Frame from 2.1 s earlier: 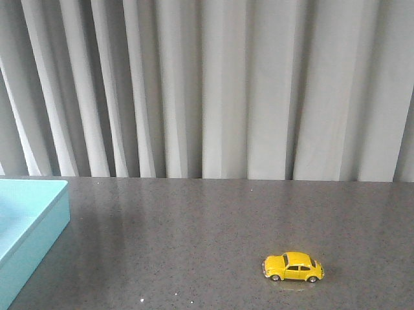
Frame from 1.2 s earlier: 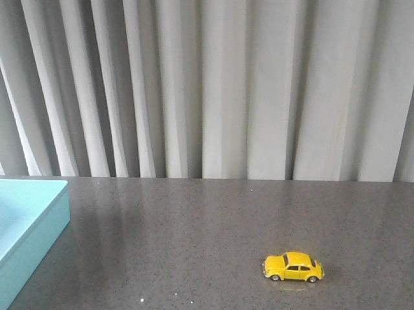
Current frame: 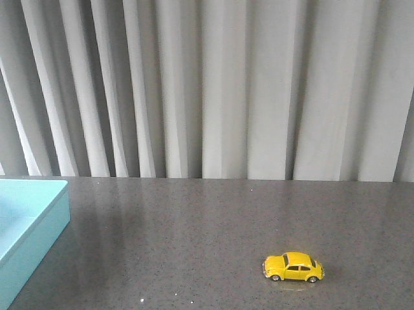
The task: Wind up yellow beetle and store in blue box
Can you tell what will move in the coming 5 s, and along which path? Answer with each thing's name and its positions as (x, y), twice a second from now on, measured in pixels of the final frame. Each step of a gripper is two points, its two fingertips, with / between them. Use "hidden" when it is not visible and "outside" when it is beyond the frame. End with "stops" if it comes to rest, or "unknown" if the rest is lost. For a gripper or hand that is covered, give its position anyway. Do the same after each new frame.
yellow toy beetle car: (294, 267) (294, 267) (294, 267) (294, 267) (294, 267) (294, 267) (294, 267) (294, 267) (286, 267) (287, 267) (316, 265)
robot's right gripper: outside outside outside (411, 304)/outside (364, 272)/(400, 271) (311, 246)/(343, 246) (286, 247)/(314, 248) (281, 255)/(308, 257) (281, 260)/(309, 262) (281, 261)/(308, 263) (312, 254)/(339, 258)

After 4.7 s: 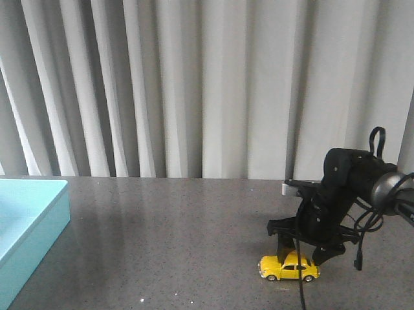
yellow toy beetle car: (289, 267) (334, 264) (366, 263) (385, 263) (401, 264) (409, 268) (393, 269) (218, 271) (133, 274) (66, 277) (66, 277)
robot's right gripper: (284, 259)/(311, 262) (330, 253)/(358, 257) (371, 253)/(400, 259) (380, 256)/(409, 264) outside outside outside (373, 209)/(410, 204) outside outside outside

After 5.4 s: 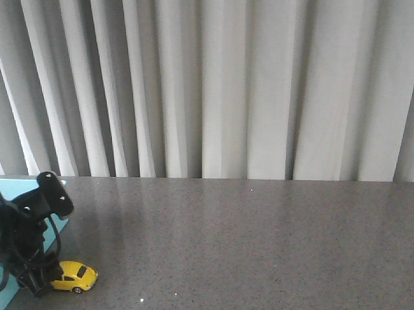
yellow toy beetle car: (66, 277) (66, 277) (64, 278) (65, 279) (68, 276) (65, 249) (24, 202) hidden hidden hidden (3, 248)
robot's left gripper: (40, 249)/(53, 273) (69, 257)/(74, 280) (73, 267)/(75, 287) (75, 268)/(77, 286) (80, 265)/(83, 280) (76, 246)/(81, 260) (9, 181)/(26, 188) outside outside outside outside

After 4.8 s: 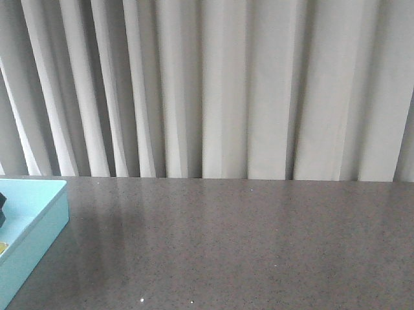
robot's left gripper: outside outside/(12, 167) outside/(28, 205) outside outside outside outside outside outside stops

